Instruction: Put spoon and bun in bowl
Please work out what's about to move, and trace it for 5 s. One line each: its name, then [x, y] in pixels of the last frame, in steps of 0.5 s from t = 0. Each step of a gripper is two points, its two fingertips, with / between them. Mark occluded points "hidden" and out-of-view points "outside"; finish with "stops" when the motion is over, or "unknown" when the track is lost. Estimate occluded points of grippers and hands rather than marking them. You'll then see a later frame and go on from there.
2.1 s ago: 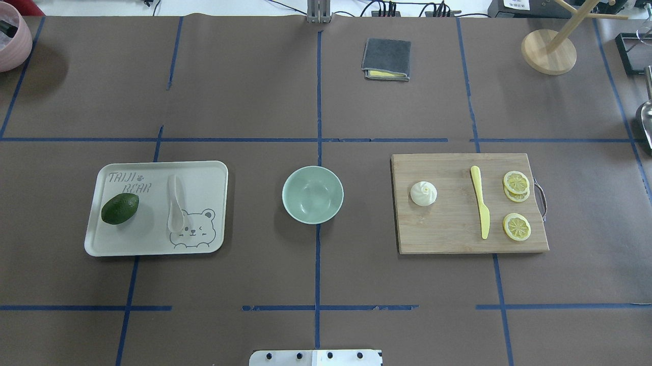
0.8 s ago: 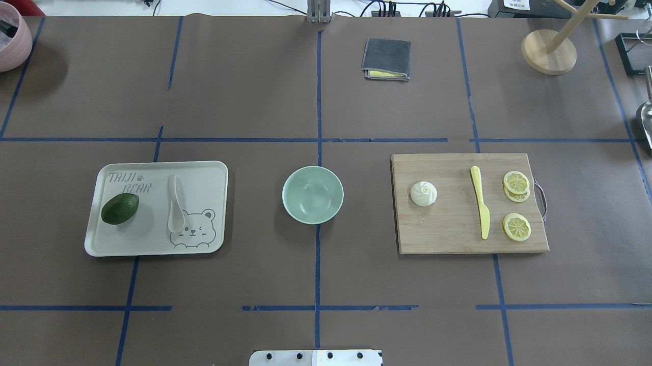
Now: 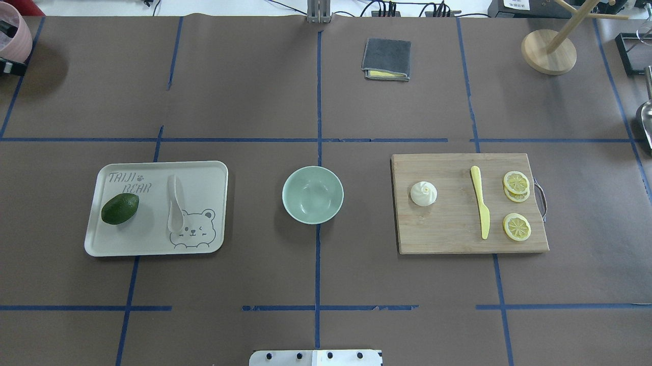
white ceramic spoon: [175, 206] [175, 206] [175, 206] [175, 206] [175, 206] [175, 206] [175, 206] [175, 206] [174, 205] [181, 203] [239, 192]
robot's left gripper: outside/[21, 70] [61, 90]/[94, 102] [102, 146]/[139, 148] [139, 172]/[165, 170] [156, 183]/[182, 182] [165, 192]/[189, 191] [171, 192]/[187, 192] [168, 193]/[185, 192] [169, 193]/[182, 192] [177, 190]/[184, 189] [216, 177]/[223, 175]

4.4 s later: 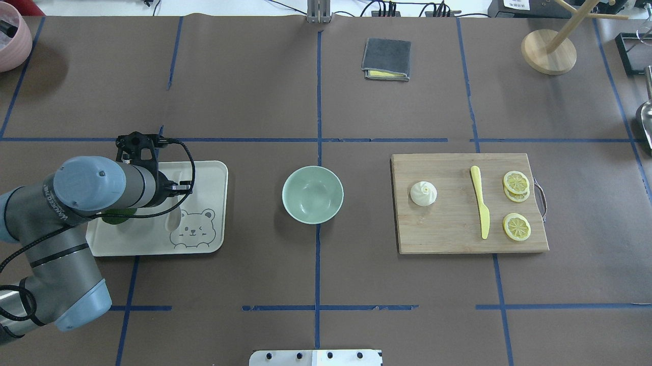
white ceramic spoon: [173, 204] [231, 194] [288, 183] [306, 187] stops
robot's left gripper: [176, 190]/[182, 190] [208, 179]/[215, 177] [274, 171]/[280, 167] [301, 180]/[308, 176] [282, 186]/[316, 173] [221, 155]/[265, 157] [110, 96]/[151, 114] outside outside outside outside
robot's right gripper: outside outside outside outside outside outside [605, 105]/[638, 89] [524, 97]/[561, 88] [445, 134]/[485, 125] [410, 175]/[448, 165] [401, 186]/[437, 176]

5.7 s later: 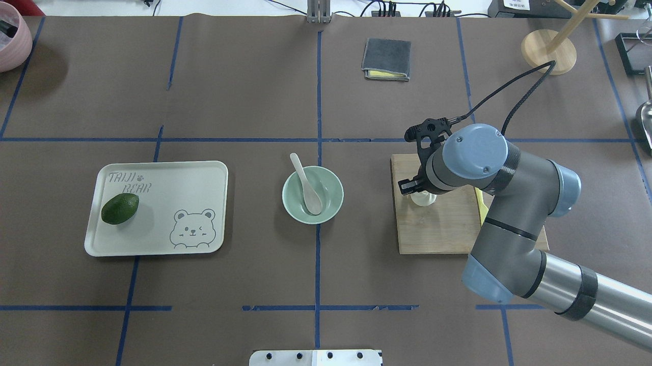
white steamed bun: [423, 193] [410, 193] [362, 190] [314, 207] stops
robot's right gripper: [410, 189]/[430, 183] [410, 186]/[414, 185] [356, 182]/[360, 181] [310, 193]/[317, 192] [293, 184]/[332, 179] [360, 133]/[400, 124] [492, 93]/[528, 78] [612, 107]/[649, 93] outside outside outside

